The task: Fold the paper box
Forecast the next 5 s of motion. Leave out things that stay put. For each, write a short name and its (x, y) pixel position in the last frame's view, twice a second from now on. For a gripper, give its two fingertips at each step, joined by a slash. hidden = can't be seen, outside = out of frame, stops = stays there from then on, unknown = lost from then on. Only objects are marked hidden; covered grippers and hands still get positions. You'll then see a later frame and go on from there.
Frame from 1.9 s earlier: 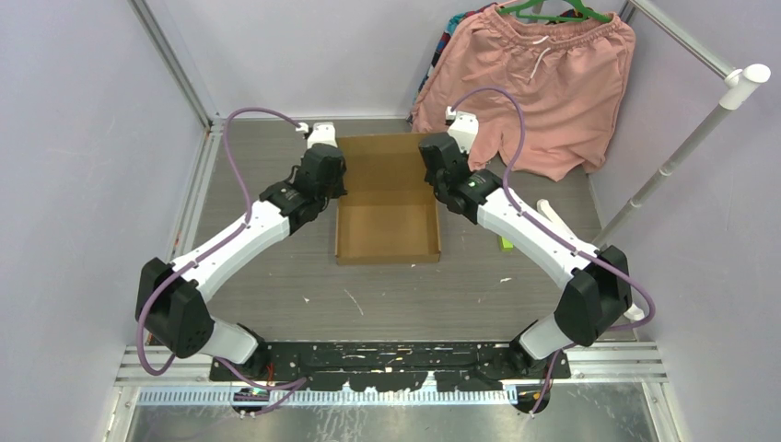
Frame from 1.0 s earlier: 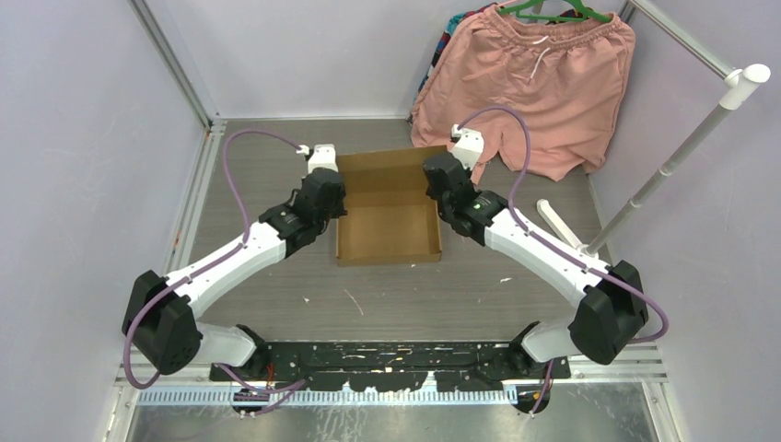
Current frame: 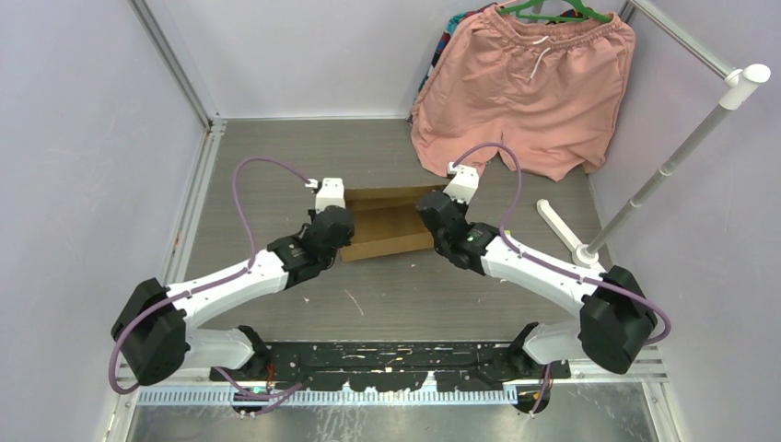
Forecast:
brown cardboard box: (389, 222) (395, 228) (396, 228) (401, 229) stops
robot's left gripper: (337, 222)/(340, 222) (348, 239)/(353, 239) (343, 250)/(350, 250) (345, 238)/(357, 239) (339, 236)/(351, 236) stops
robot's right gripper: (440, 207)/(440, 207) (449, 227)/(450, 227) (446, 235)/(453, 236) (438, 216)/(463, 219) (488, 210)/(517, 220) (499, 233)/(524, 245) (495, 240)/(517, 249) (496, 238)/(518, 247) (501, 240)/(515, 246) (501, 240)/(510, 244) (480, 231)/(489, 234)

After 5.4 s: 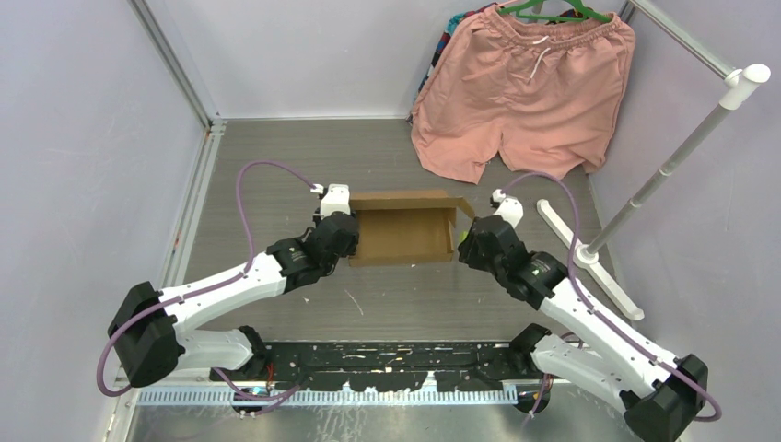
small green block: (465, 239) hidden hidden hidden (411, 247) (411, 247) (411, 247) (411, 247) hidden hidden hidden
robot's left gripper: (338, 231)/(351, 232) (339, 229)/(353, 230) (339, 229)/(353, 230) (340, 229)/(353, 230) (340, 230)/(354, 231) (337, 234)/(350, 235) (335, 236)/(348, 237) (323, 237)/(337, 238) (329, 233)/(343, 234) (335, 237)/(349, 238) (343, 247)/(357, 248)
robot's right gripper: (462, 247)/(472, 249) (434, 248)/(445, 249) (420, 235)/(436, 236) (416, 230)/(435, 231) (406, 194)/(430, 196) (409, 162)/(431, 166) (399, 181)/(421, 183) (406, 209)/(426, 210) (410, 227)/(430, 227) (410, 237)/(429, 237) (410, 239)/(429, 239)

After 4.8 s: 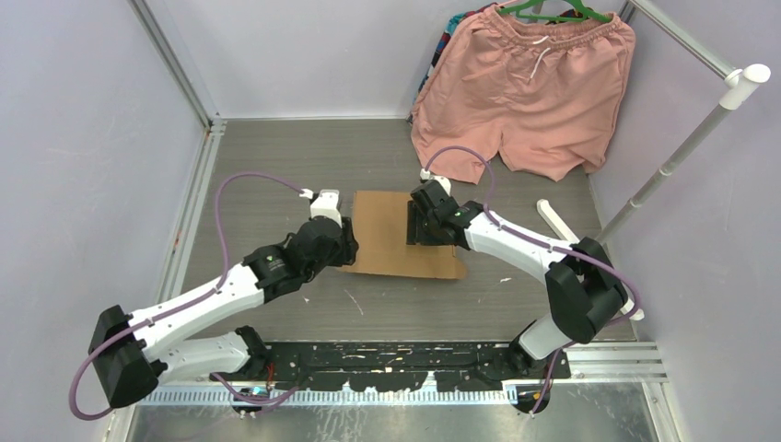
robot's left gripper: (342, 242)/(356, 243) (340, 248)/(354, 249) (342, 243)/(356, 244) (357, 237)/(359, 237) (356, 245)/(358, 245) (358, 245)/(360, 246) (343, 234)/(355, 235) (312, 246)/(346, 246) (327, 242)/(356, 244) (335, 245)/(362, 247) (341, 247)/(367, 249)
robot's right gripper: (410, 239)/(429, 239) (410, 238)/(430, 238) (421, 234)/(442, 234) (434, 239)/(455, 239) (441, 238)/(462, 239) (446, 240)/(467, 241) (460, 236)/(482, 241) (451, 236)/(483, 244) (441, 232)/(467, 244) (436, 234)/(459, 246) (433, 235)/(456, 247)

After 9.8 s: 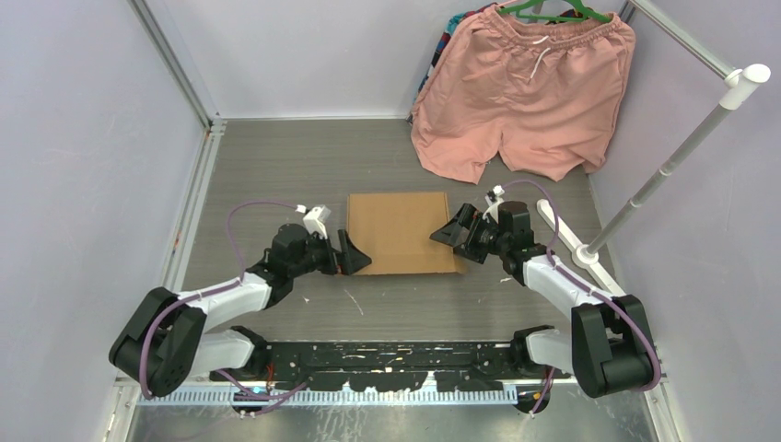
robot's left gripper: (348, 257)/(370, 259) (346, 256)/(369, 259) (345, 254)/(368, 256) (345, 248)/(368, 250) (344, 247)/(368, 249) (343, 245)/(366, 246) (341, 246)/(365, 245) (338, 249)/(362, 244) (336, 244)/(359, 236) (334, 241)/(356, 229) (333, 240)/(354, 225)
robot's right gripper: (432, 236)/(452, 248) (432, 233)/(452, 245) (433, 230)/(452, 242) (433, 230)/(453, 242) (434, 226)/(454, 238) (434, 221)/(453, 235) (434, 217)/(452, 233) stops

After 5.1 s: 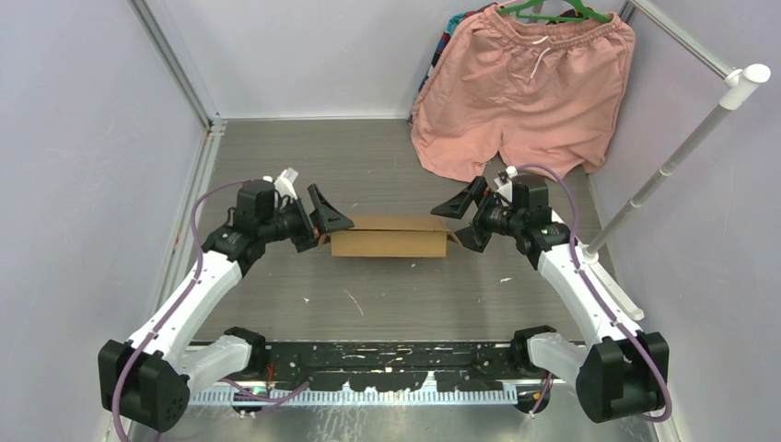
brown cardboard box: (388, 236) (388, 233) (388, 233) (386, 231) (384, 227) (382, 223) (382, 220) (381, 216) (381, 213) (381, 207) (381, 203)
robot's left gripper: (333, 238)/(353, 223) (331, 233)/(352, 217) (331, 236)/(351, 217) (330, 234)/(349, 213) (327, 232)/(346, 209) (327, 232)/(346, 207) (327, 231)/(345, 204) (326, 223)/(344, 195) (326, 213)/(342, 185) (326, 206)/(340, 178) (328, 198)/(340, 171)
robot's right gripper: (432, 211)/(446, 235) (432, 201)/(445, 225) (432, 198)/(445, 223) (432, 195)/(444, 222) (432, 186)/(441, 216) (433, 179)/(440, 209) (433, 182)/(439, 212) (431, 185)/(437, 215) (431, 176)/(436, 207) (431, 171)/(436, 201) (432, 165)/(436, 194)

